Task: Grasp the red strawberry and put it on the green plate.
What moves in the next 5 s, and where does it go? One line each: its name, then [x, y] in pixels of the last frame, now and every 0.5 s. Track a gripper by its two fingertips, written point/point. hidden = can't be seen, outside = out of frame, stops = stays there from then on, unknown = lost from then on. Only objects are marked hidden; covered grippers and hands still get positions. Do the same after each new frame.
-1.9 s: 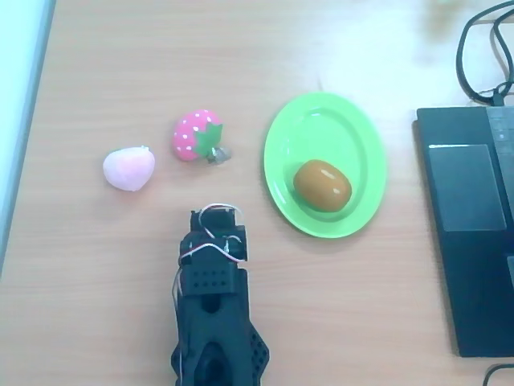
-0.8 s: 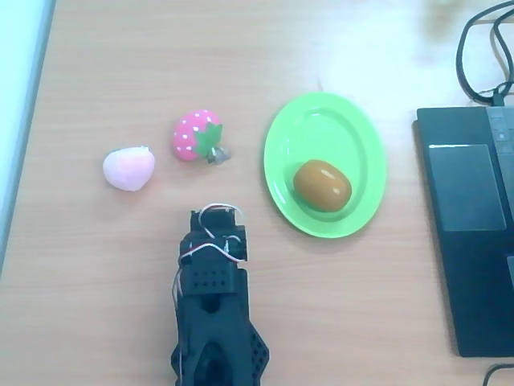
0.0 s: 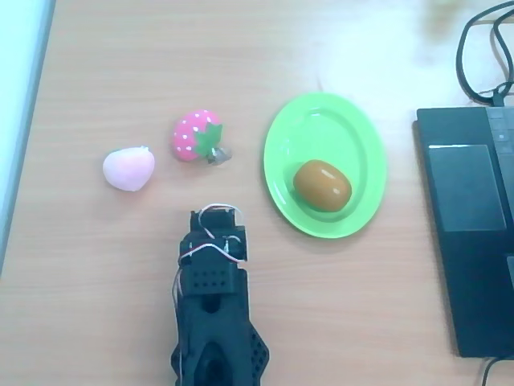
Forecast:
gripper: [219, 243]/[219, 243] [219, 243]/[219, 243] [219, 243]/[219, 243] [219, 243]/[219, 243] [219, 243]/[219, 243] [219, 243]/[219, 243] [219, 243]/[219, 243] [219, 243]/[219, 243] [216, 243]/[216, 243] [210, 242]/[210, 242] [218, 211]/[218, 211]

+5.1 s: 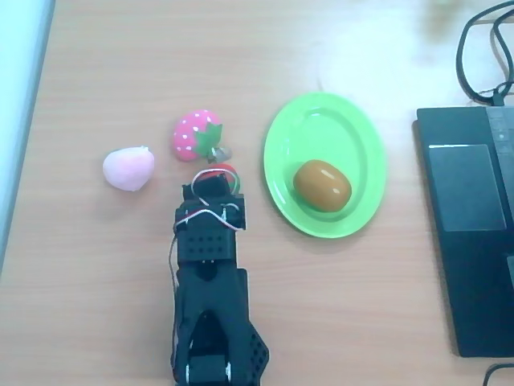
red strawberry: [218, 183] [218, 183] [218, 183] [218, 183] hidden hidden hidden hidden hidden hidden [275, 127]
gripper: [218, 205]/[217, 203] [227, 209]/[221, 179] [230, 212]/[232, 162] [230, 208]/[240, 151] [230, 214]/[237, 155] [227, 206]/[225, 154] [227, 204]/[221, 152] [227, 208]/[221, 161] [226, 208]/[220, 169] [225, 190]/[218, 150] [268, 150]/[274, 109]

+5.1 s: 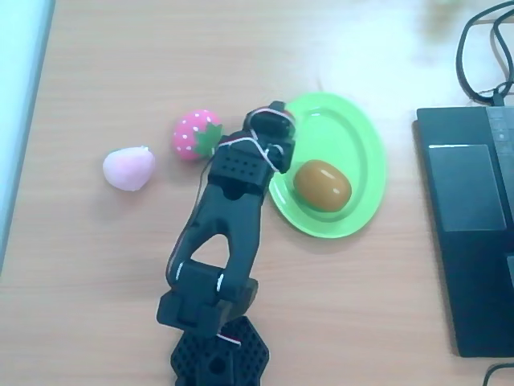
red strawberry: [275, 127] [336, 133] hidden hidden hidden hidden [332, 128] stops
gripper: [275, 144]/[284, 105] [327, 147]/[351, 115] [335, 139]/[360, 109] [323, 137]/[343, 105] [318, 136]/[339, 100] [319, 137]/[342, 98] [317, 142]/[342, 97] [297, 128]/[318, 81] [262, 137]/[271, 100] [236, 172]/[236, 172] [235, 192]/[235, 192]

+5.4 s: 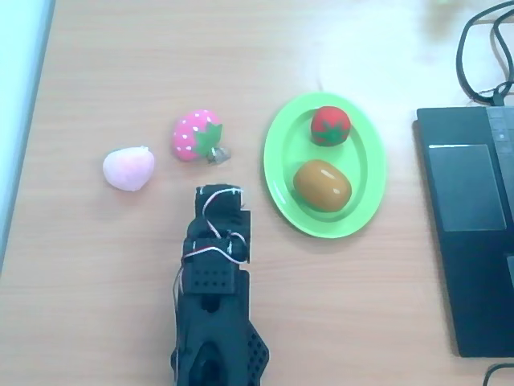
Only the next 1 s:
gripper: [226, 208]/[226, 208] [215, 244]/[215, 244] [215, 244]/[215, 243]

